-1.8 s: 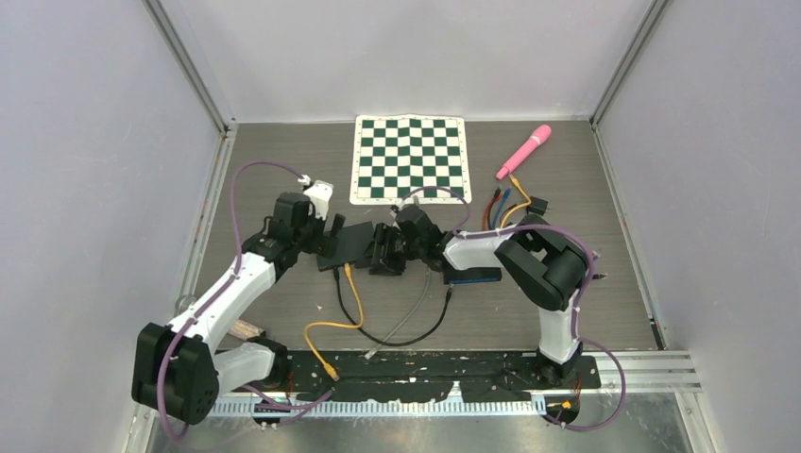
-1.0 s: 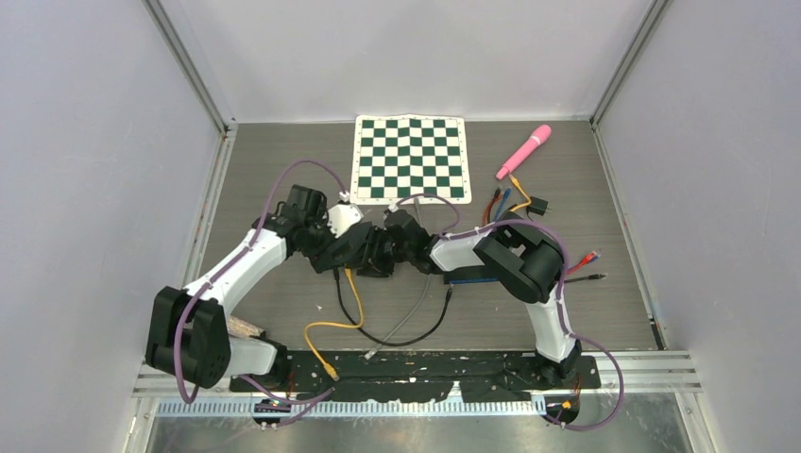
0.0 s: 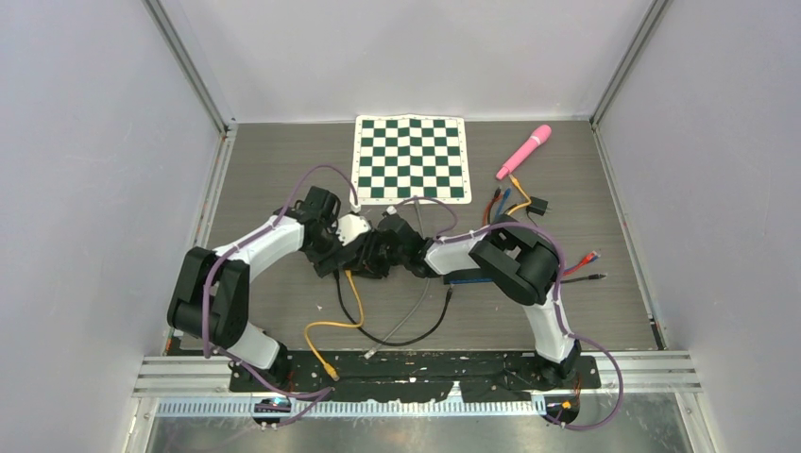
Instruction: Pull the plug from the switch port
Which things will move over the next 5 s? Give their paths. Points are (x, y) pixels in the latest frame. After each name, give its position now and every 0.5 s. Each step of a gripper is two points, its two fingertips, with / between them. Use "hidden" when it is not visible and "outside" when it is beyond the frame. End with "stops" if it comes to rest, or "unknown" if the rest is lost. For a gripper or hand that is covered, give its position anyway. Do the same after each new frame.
robot's left gripper: (316, 247)/(329, 272) (317, 247)/(330, 271) (318, 246)/(332, 269) (323, 246)/(337, 266) (328, 247)/(343, 266) (336, 243)/(351, 262) stops

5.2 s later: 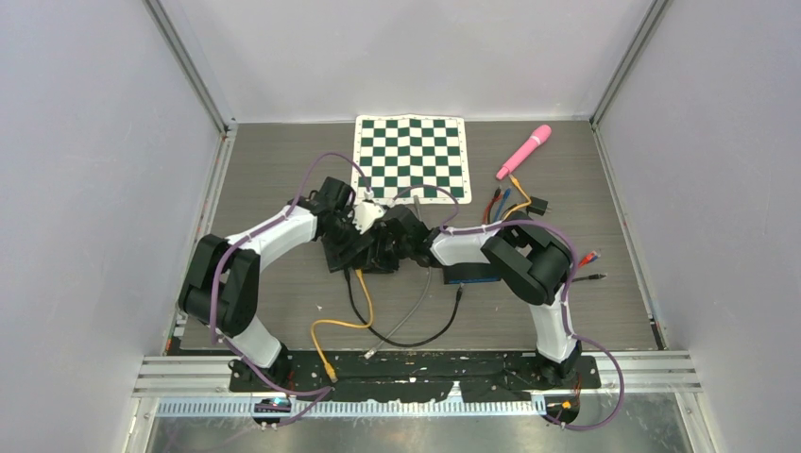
yellow ethernet cable: (343, 323) (342, 323) (342, 323) (342, 323) (340, 322) (337, 321) (335, 321) (338, 327) (346, 329) (374, 311) (413, 279)
robot's left gripper: (341, 246)/(352, 263) (341, 246)/(352, 263) (341, 246)/(352, 262) (327, 224)/(351, 249) (319, 236)/(349, 248) (323, 244)/(350, 258) (324, 243)/(352, 259) (321, 245)/(352, 258) (320, 246)/(352, 258) (301, 212)/(337, 215) (286, 214)/(324, 213)
robot's right gripper: (354, 268)/(363, 271) (359, 268)/(361, 269) (363, 280)/(363, 280) (362, 265)/(374, 268) (348, 266)/(363, 270) (352, 265)/(354, 266) (352, 264)/(353, 264) (358, 276)/(360, 276) (367, 281)/(368, 281) (384, 240)/(385, 239) (426, 201)/(427, 200)

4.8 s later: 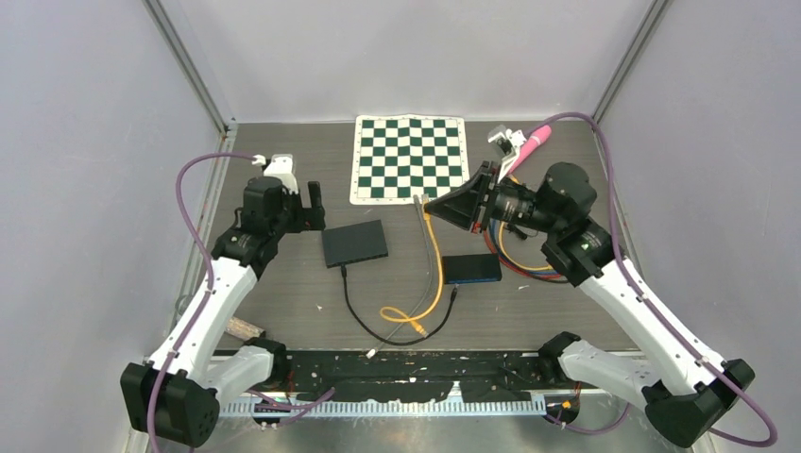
yellow ethernet cable: (418, 283) (402, 269) (406, 254) stops
black ethernet cable: (397, 313) (397, 313) (397, 313) (397, 313) (397, 313) (397, 313) (397, 313) (401, 317) (405, 320) (412, 318) (403, 287)
robot's left gripper: (285, 211)/(323, 210) (296, 217)/(332, 218) (301, 222)/(336, 224) (306, 227)/(340, 230) (298, 233)/(333, 232) (289, 227)/(324, 224) (280, 231)/(316, 226) (285, 233)/(321, 230) (304, 244)/(337, 243) (285, 234)/(321, 231) (267, 231)/(305, 222)
robot's right gripper: (426, 207)/(426, 206) (408, 203)/(409, 203) (417, 191)/(420, 191) (409, 203)/(424, 200) (366, 263)/(377, 263) (341, 264)/(352, 265) (339, 266)/(350, 268) (343, 266)/(344, 266) (346, 278)/(348, 278) (350, 277)/(352, 277) (350, 243)/(351, 242)

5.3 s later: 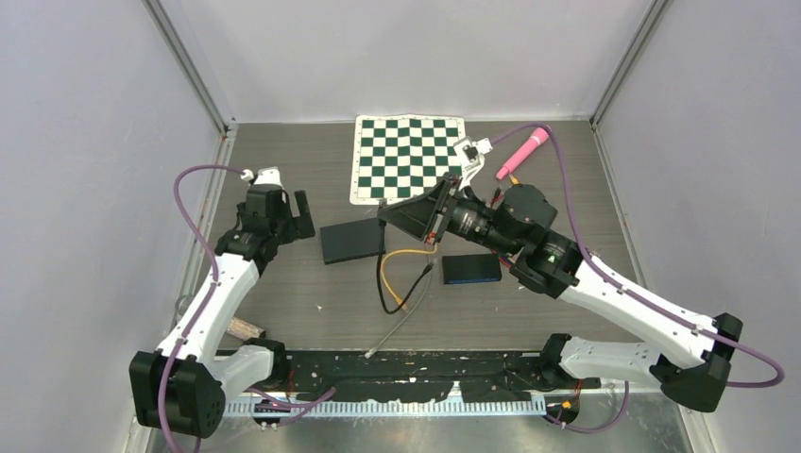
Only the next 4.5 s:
black ethernet cable: (398, 272) (407, 268) (422, 258) (434, 265) (434, 268) (433, 268) (430, 270) (419, 270) stops
robot's right gripper: (380, 212)/(381, 211) (393, 199)/(394, 199) (414, 187)/(416, 188) (415, 187)/(429, 192) (424, 181)/(445, 184) (423, 240)/(441, 235) (406, 284)/(407, 284) (387, 272)/(390, 271) (397, 247)/(414, 242) (506, 198)/(532, 205)

